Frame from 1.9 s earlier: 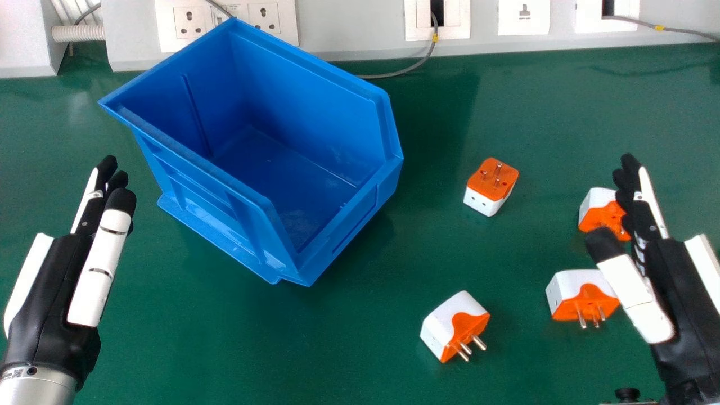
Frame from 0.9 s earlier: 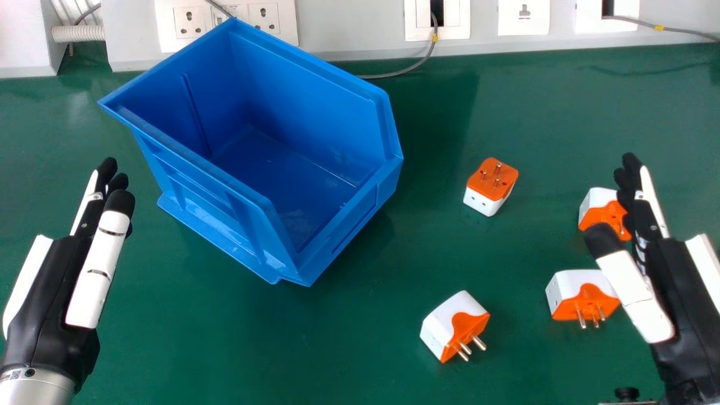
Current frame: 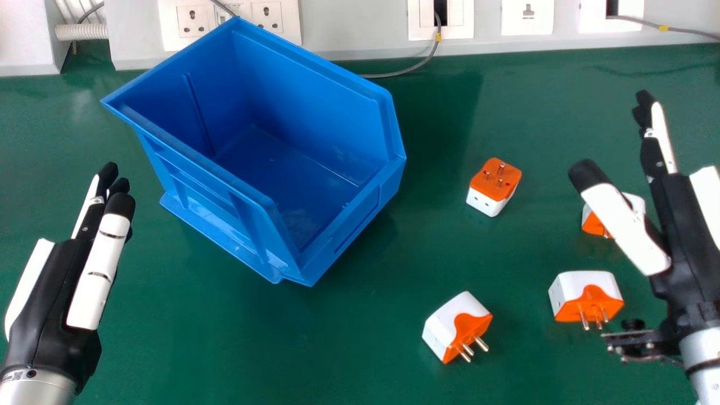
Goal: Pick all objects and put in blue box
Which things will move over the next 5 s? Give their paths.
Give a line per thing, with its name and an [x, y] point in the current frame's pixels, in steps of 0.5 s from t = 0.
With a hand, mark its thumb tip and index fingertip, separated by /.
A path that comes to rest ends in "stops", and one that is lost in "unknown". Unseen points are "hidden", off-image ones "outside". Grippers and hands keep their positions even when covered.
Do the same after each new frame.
left robot hand: [123, 200]/[110, 168] [126, 190]/[114, 161] [126, 190]/[114, 161] [123, 189]/[111, 159] [120, 187]/[109, 158] [117, 186]/[106, 156] [114, 186]/[103, 156] [112, 187]/[101, 155] [110, 191]/[98, 160] [108, 201]/[96, 169] [107, 206]/[94, 172]
right robot hand: [581, 170]/[644, 96] [564, 163]/[668, 97] [548, 194]/[676, 120] [551, 195]/[679, 128] [554, 197]/[683, 135] [554, 201]/[685, 141] [547, 214]/[687, 143] [540, 227]/[688, 146] [513, 267]/[655, 179] [503, 288]/[641, 201] [503, 294]/[639, 215]

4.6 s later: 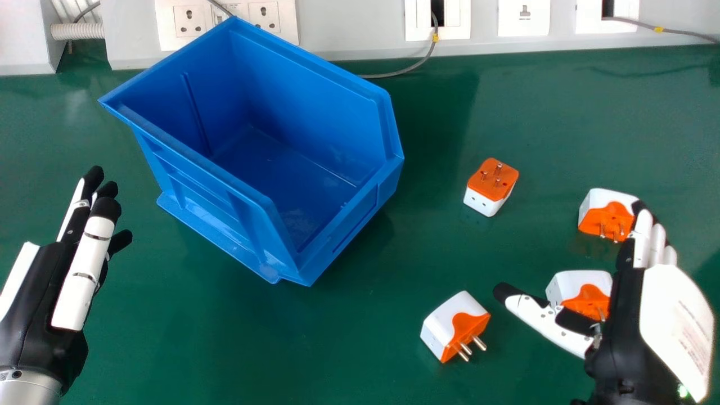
right robot hand: [501, 291]/[639, 206] [504, 295]/[639, 218] [507, 302]/[638, 233] [510, 314]/[636, 252] [513, 325]/[634, 271] [521, 303]/[644, 262] [521, 297]/[644, 260] [522, 296]/[645, 258] [526, 297]/[648, 259] [531, 305]/[647, 261] [531, 309]/[645, 263]

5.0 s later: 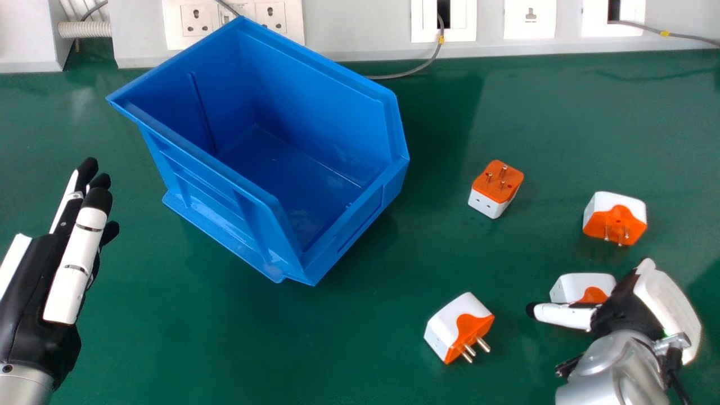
white and orange plug adapter: [583, 296] [583, 296] [585, 295] [588, 294] [592, 296] [600, 301] [610, 303] [611, 306] [605, 307] [599, 306] [589, 303]
right robot hand: [531, 309]/[645, 263] [534, 306]/[639, 263] [539, 309]/[630, 268] [546, 310]/[621, 271] [552, 308]/[616, 273] [561, 308]/[614, 277] [574, 305]/[619, 274] [572, 304]/[617, 274] [567, 303]/[611, 273] [561, 302]/[604, 271] [549, 298]/[592, 267]

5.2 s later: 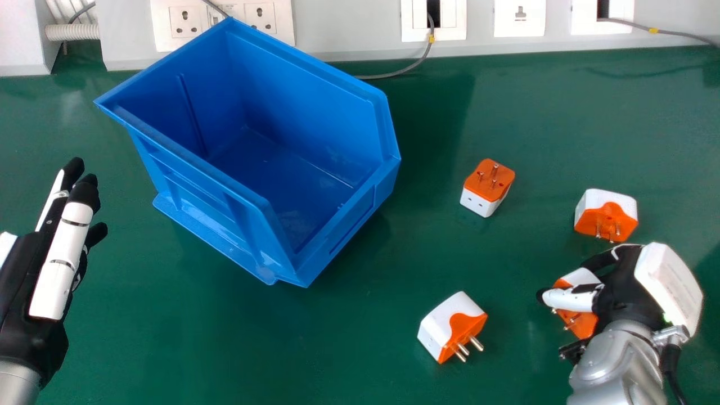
white and orange plug adapter: [583, 301] [575, 300] [573, 302] [570, 303] [571, 304] [568, 304] [568, 305] [567, 306] stops
right robot hand: [542, 296]/[585, 264] [534, 295]/[576, 263] [532, 296]/[573, 264] [530, 297]/[570, 266] [531, 298]/[573, 266] [538, 285]/[578, 254] [538, 285]/[580, 252] [538, 285]/[583, 250] [536, 287]/[577, 259] [528, 304]/[597, 251] [523, 315]/[630, 231]

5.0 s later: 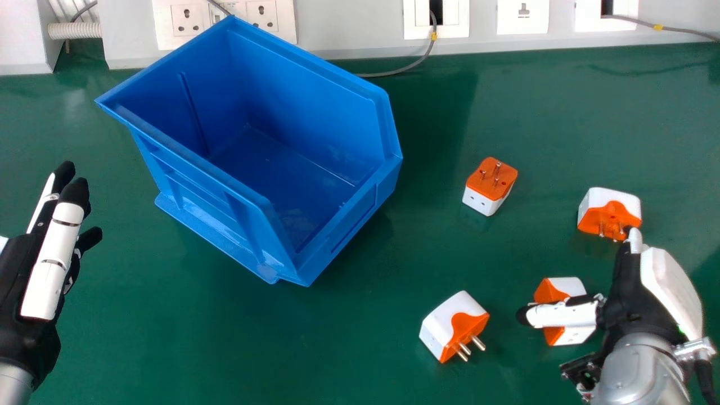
left robot hand: [76, 188]/[68, 165] [77, 186]/[68, 164] [75, 182]/[65, 160] [72, 177]/[61, 157] [69, 172]/[57, 153] [68, 173]/[56, 153] [65, 175]/[52, 154] [63, 175]/[48, 153] [64, 172]/[48, 150] [66, 172]/[49, 150] [82, 169]/[66, 147]
right robot hand: [523, 315]/[630, 231] [526, 340]/[591, 221] [541, 358]/[568, 233] [559, 373]/[549, 250] [577, 388]/[531, 267] [583, 381]/[538, 266] [588, 375]/[545, 268] [586, 368]/[546, 267] [584, 361]/[546, 267] [583, 356]/[546, 266] [577, 346]/[547, 260]

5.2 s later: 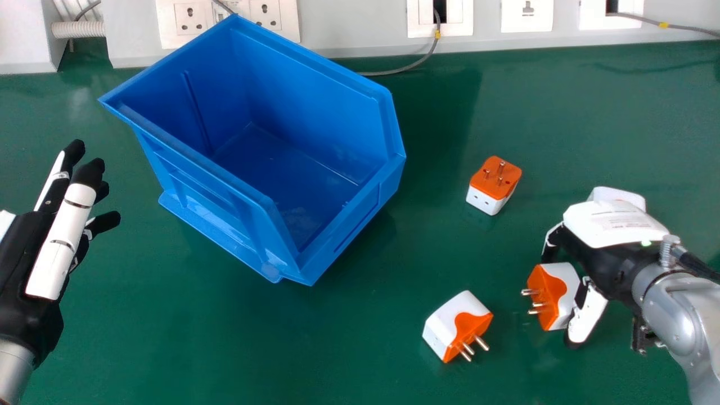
white and orange plug adapter: [554, 296] [553, 294] [552, 289] [554, 284] [558, 290] [560, 303] [560, 292] [559, 275] [529, 239] [481, 188] [443, 147]
left robot hand: [92, 168]/[76, 145] [97, 166]/[83, 144] [97, 164]/[83, 141] [97, 163]/[82, 141] [97, 163]/[83, 140] [98, 159]/[84, 136] [102, 152]/[87, 129] [104, 152]/[90, 129] [107, 154]/[91, 131] [110, 155]/[94, 132] [112, 156]/[96, 133]
right robot hand: [573, 341]/[548, 256] [573, 339]/[549, 255] [575, 335]/[549, 250] [578, 327]/[552, 246] [581, 333]/[556, 252] [582, 344]/[558, 263] [579, 334]/[559, 250] [576, 318]/[558, 232] [545, 285]/[526, 194] [495, 237]/[476, 141] [456, 198]/[436, 98]

